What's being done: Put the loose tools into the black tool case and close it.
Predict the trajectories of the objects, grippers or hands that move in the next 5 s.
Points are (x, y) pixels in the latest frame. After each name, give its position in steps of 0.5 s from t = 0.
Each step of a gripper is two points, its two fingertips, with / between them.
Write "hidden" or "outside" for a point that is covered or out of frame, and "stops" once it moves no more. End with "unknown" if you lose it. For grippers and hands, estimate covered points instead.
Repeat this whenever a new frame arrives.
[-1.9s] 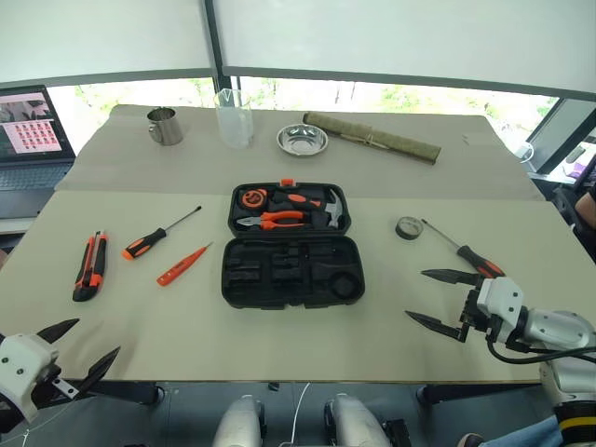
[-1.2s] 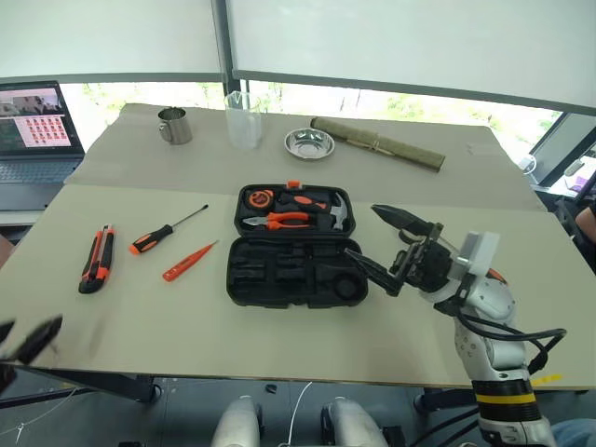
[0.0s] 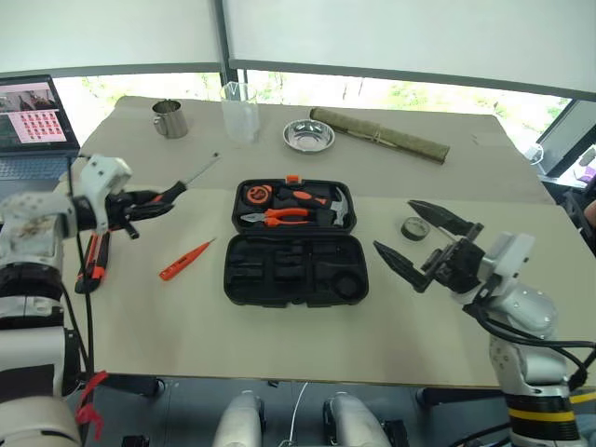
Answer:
black and orange screwdriver: (177, 188) (271, 228) (282, 240) (278, 243) stops
black and orange screwdriver: (464, 252) (464, 252) (464, 252) (464, 252) (464, 252) (464, 252) (464, 252) (463, 245) (462, 227) (461, 208) (372, 216)
orange and black utility knife: (90, 264) (90, 264) (90, 264) (90, 264) (90, 264) (90, 264) hidden (88, 266) (83, 268) (78, 271) (78, 271)
black tape roll: (408, 226) (408, 226) (408, 226) (408, 226) (408, 226) (408, 226) (408, 226) (406, 225) (402, 223) (398, 222) (397, 221)
left gripper: (164, 194)/(174, 206) (254, 226)/(253, 236) (264, 237)/(260, 246) (273, 237)/(273, 245) (277, 237)/(278, 243) (281, 239)/(281, 245) (222, 244)/(229, 273) (195, 250)/(206, 291) (208, 246)/(220, 288) (220, 243)/(233, 285) (216, 247)/(229, 291)
right gripper: (408, 201)/(373, 241) (423, 218)/(392, 257) (423, 223)/(393, 263) (416, 231)/(390, 271) (408, 226)/(386, 268) (411, 227)/(386, 267) (488, 273)/(454, 298) (516, 271)/(482, 288) (492, 241)/(472, 254) (468, 211)/(461, 220) (371, 212)/(372, 223)

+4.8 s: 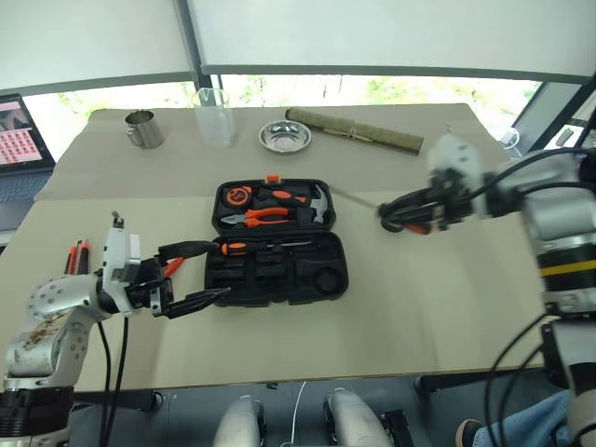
black and orange screwdriver: (384, 210) (354, 225) (324, 239) (299, 251) stops
orange voltage tester pen: (182, 264) (182, 264) (182, 264) (182, 264) (182, 264) (182, 264) (182, 264) (182, 264) (177, 265) (185, 256) (222, 223)
orange and black utility knife: (76, 272) (80, 270) (84, 267) stops
left gripper: (219, 244)/(231, 289) (213, 250)/(227, 294) (207, 257)/(222, 299) (202, 262)/(219, 303) (202, 262)/(219, 302) (201, 261)/(219, 299) (174, 270)/(196, 304) (81, 306)/(118, 323) (107, 288)/(142, 300) (165, 258)/(185, 269) (205, 225)/(213, 237)
right gripper: (381, 207)/(383, 218) (355, 220)/(356, 231) (329, 233)/(330, 245) (306, 236)/(307, 249) (298, 211)/(296, 228) (292, 244)/(291, 251) (293, 235)/(292, 245) (353, 231)/(347, 265) (366, 228)/(356, 279) (367, 223)/(356, 276) (391, 234)/(377, 284)

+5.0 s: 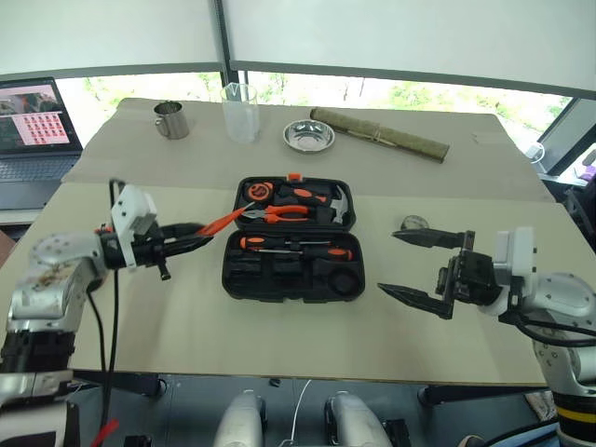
orange voltage tester pen: (222, 223) (236, 237) (251, 251) (261, 261) stops
left gripper: (205, 225)/(213, 237) (221, 235)/(227, 248) (238, 245)/(240, 259) (252, 243)/(253, 263) (263, 235)/(264, 254) (267, 248)/(268, 254) (263, 260)/(264, 267) (259, 262)/(261, 268) (261, 258)/(263, 264) (263, 253)/(265, 259) (137, 299)/(141, 306)
right gripper: (391, 234)/(377, 284) (392, 236)/(378, 285) (393, 237)/(378, 286) (392, 240)/(377, 287) (389, 239)/(373, 285) (387, 235)/(370, 280) (384, 234)/(366, 279) (382, 235)/(364, 280) (381, 236)/(363, 280) (380, 236)/(362, 281) (375, 247)/(360, 293)

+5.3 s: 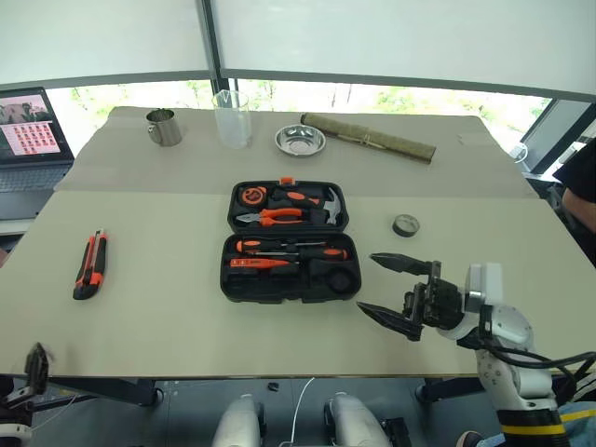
orange and black utility knife: (87, 265) (87, 265) (121, 265) (226, 265) (269, 274) (275, 281) (279, 286) stops
left gripper: (37, 344)/(43, 350) (58, 283)/(69, 277) (119, 268)/(137, 265) (213, 258)/(219, 278) (262, 254)/(264, 282) (275, 247)/(275, 275) (284, 245)/(284, 271) (263, 237)/(269, 267) (241, 226)/(252, 262) (216, 234)/(229, 271) (244, 241)/(250, 281)
right gripper: (369, 255)/(357, 303) (355, 245)/(341, 298) (360, 242)/(347, 296) (402, 249)/(389, 300) (409, 255)/(398, 305) (406, 259)/(393, 308) (402, 260)/(388, 308) (432, 266)/(411, 306) (465, 273)/(437, 304) (486, 280)/(453, 301) (428, 238)/(411, 255)

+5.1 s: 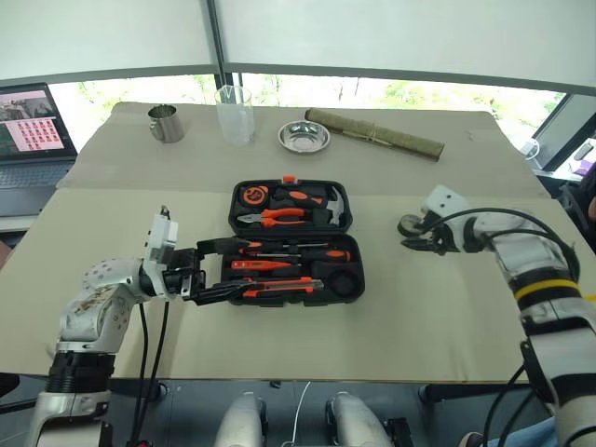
black and orange screwdriver: (277, 244) (277, 244) (277, 244) (277, 244) (277, 244) (277, 248) (279, 264) (281, 268) stops
black and orange screwdriver: (303, 254) (303, 254) (303, 254) (303, 254) (303, 254) (303, 258) (304, 276) (306, 280) stops
orange voltage tester pen: (263, 264) (263, 264) (263, 264) (263, 264) (263, 264) (262, 267) (261, 284) (263, 288) stops
orange and black utility knife: (277, 286) (277, 286) (277, 286) (277, 286) (277, 286) (277, 290) (274, 309) (277, 314) stops
black tape roll: (410, 228) (392, 219) (346, 270) (344, 279) (342, 281) (342, 287) (343, 310) (346, 315) stops
black tool case: (291, 242) (291, 242) (291, 242) (291, 242) (291, 242) (291, 246) (291, 263) (292, 267) (293, 267) stops
left gripper: (251, 243)/(255, 284) (250, 252)/(251, 297) (237, 275)/(240, 321) (224, 260)/(232, 299) (202, 231)/(218, 248) (227, 237)/(228, 242) (224, 246)/(228, 251) (208, 243)/(219, 251) (244, 236)/(245, 241) (238, 230)/(239, 234) (225, 236)/(227, 241)
right gripper: (413, 226)/(400, 243) (386, 221)/(384, 227) (343, 273)/(338, 285) (349, 270)/(347, 283) (357, 245)/(359, 261) (347, 233)/(347, 238) (354, 251)/(352, 256) (368, 242)/(361, 252) (348, 237)/(348, 241) (354, 232)/(354, 237) (359, 234)/(359, 239)

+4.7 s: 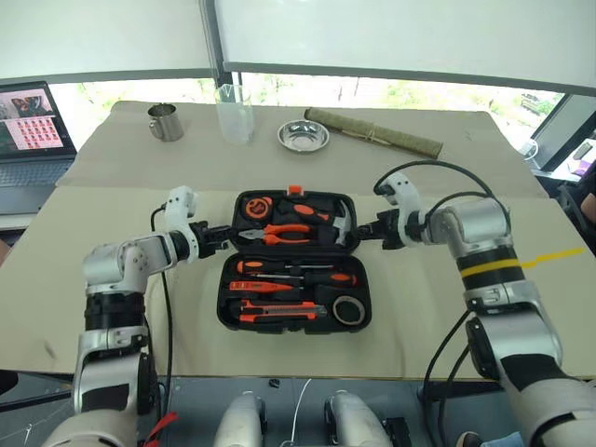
black tool case: (294, 264) (293, 262) (293, 283) (292, 295) (288, 280) (286, 269) stops
left gripper: (236, 229)/(237, 234) (218, 240)/(220, 246) (223, 247)/(225, 252) (226, 257)/(227, 262) (222, 274)/(222, 279) (246, 255)/(247, 259) (279, 245)/(280, 249) (288, 252)/(290, 256) (288, 254)/(290, 258) stops
right gripper: (353, 230)/(353, 235) (363, 237)/(363, 241) (377, 290)/(377, 294) (368, 327)/(368, 331) (345, 293)/(345, 297) (351, 287)/(351, 290) (348, 294)/(348, 297) (334, 281)/(334, 285) (329, 275)/(329, 279) (330, 277)/(330, 281) (331, 280)/(331, 284)

